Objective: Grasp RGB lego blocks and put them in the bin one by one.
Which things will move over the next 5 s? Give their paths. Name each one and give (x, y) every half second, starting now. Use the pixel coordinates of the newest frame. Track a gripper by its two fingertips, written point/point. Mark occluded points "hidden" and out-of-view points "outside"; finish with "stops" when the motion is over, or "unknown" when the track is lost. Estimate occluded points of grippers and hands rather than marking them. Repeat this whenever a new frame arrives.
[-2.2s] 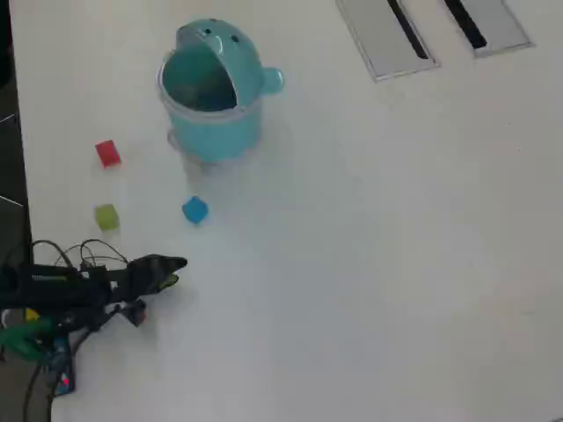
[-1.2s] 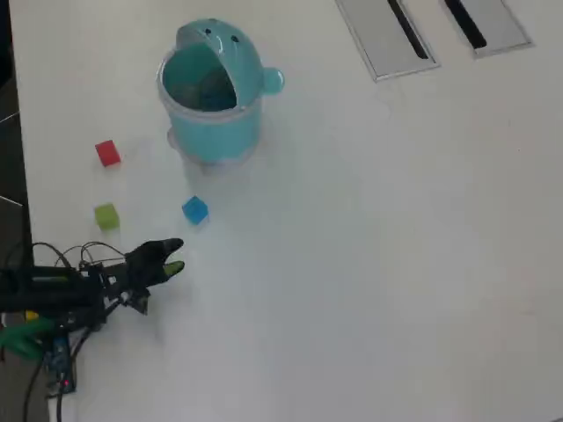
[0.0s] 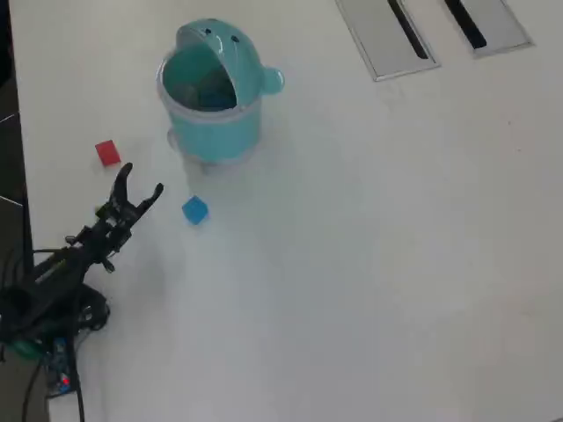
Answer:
red lego block: (108, 153) (108, 153) (108, 153) (108, 153) (108, 153) (108, 153) (108, 153) (111, 147) (116, 136) (129, 112) (150, 76)
gripper: (136, 162)/(155, 177) (121, 157)/(142, 169) (102, 165)/(123, 168) (91, 154)/(113, 154) (89, 150)/(109, 147) (91, 150)/(110, 147) (99, 152)/(118, 149) (106, 154)/(120, 152) (113, 132)/(126, 131) (124, 117)/(137, 117) (140, 51)/(154, 53)

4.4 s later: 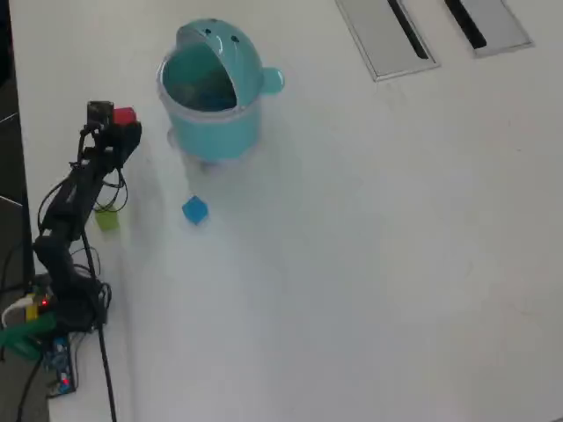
red lego block: (125, 120) (146, 83) (166, 57) (179, 66) hidden hidden hidden hidden hidden hidden hidden
gripper: (119, 119)/(132, 120) (135, 56)/(149, 59) (163, 55)/(176, 57) (174, 61)/(190, 65) (165, 61)/(184, 65) (156, 81)/(176, 84) (142, 88)/(162, 91) (130, 120)/(150, 123) (123, 154)/(143, 157) (108, 180)/(129, 180) (104, 203)/(125, 199)

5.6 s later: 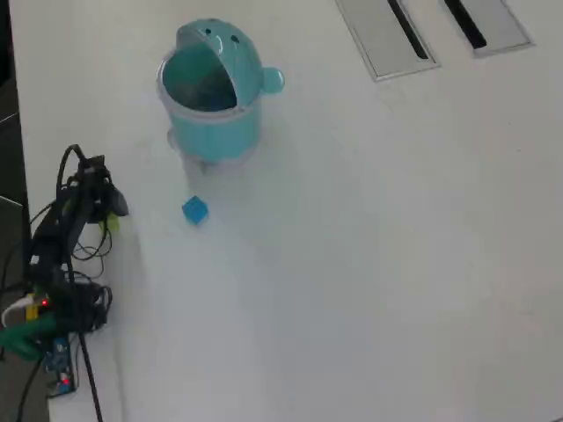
green lego block: (106, 217) (106, 217) (108, 219) (114, 219) (116, 215) hidden hidden (122, 156) (131, 111) (143, 69) (164, 57)
gripper: (98, 220)/(118, 214) (98, 222)/(118, 216) (100, 222)/(119, 217) (110, 223)/(123, 220) (112, 218)/(125, 215) (114, 212)/(127, 211) (115, 197)/(128, 195) (115, 158)/(128, 157) (123, 107)/(136, 106) (138, 67)/(151, 67) (156, 60)/(169, 60)

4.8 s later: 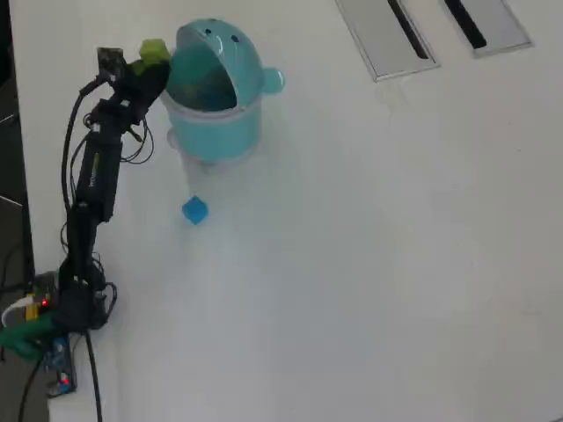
green lego block: (154, 53) (178, 63) hidden hidden hidden hidden hidden hidden hidden hidden hidden
gripper: (149, 56)/(162, 56) (173, 64)/(185, 65) (181, 65)/(198, 68) (167, 79)/(185, 81) (154, 92)/(172, 94) (136, 95)/(155, 98) (141, 111)/(160, 115) (152, 140)/(170, 146) (159, 158)/(177, 164) (179, 182)/(195, 190) (182, 193)/(198, 201)

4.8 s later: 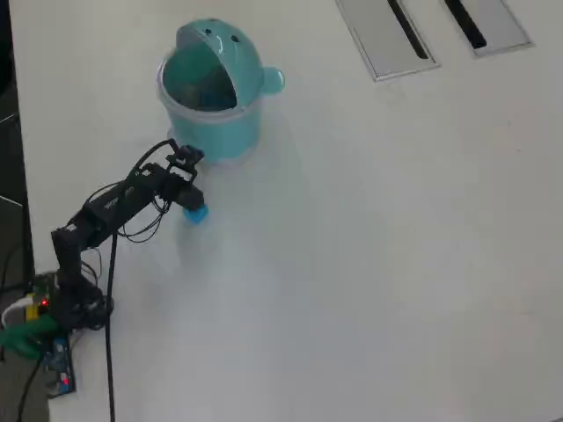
blue lego block: (195, 210) (195, 210) (195, 210) (195, 210) (188, 187) (179, 157) (169, 123) (171, 88) (178, 76) (183, 79) hidden
gripper: (180, 191)/(196, 199) (185, 197)/(200, 206) (189, 199)/(204, 208) (193, 202)/(204, 208) (189, 190)/(199, 196) (177, 147)/(188, 152) (158, 106)/(171, 111) (163, 64)/(176, 68) (174, 60)/(187, 64) (180, 67)/(192, 72) (179, 72)/(194, 77)

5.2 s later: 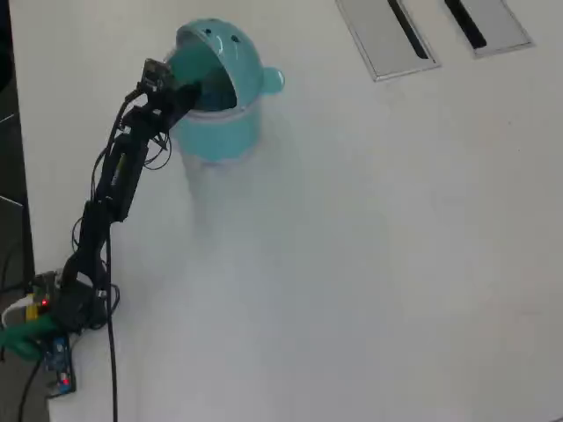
gripper: (178, 72)/(194, 77) (171, 81)/(187, 86) (166, 88)/(182, 94) (159, 89)/(175, 96) (151, 93)/(167, 101) (140, 100)/(157, 108) (131, 124)/(150, 133) (123, 147)/(141, 157) (131, 154)/(148, 165) (158, 148)/(173, 162) (168, 150)/(181, 168)

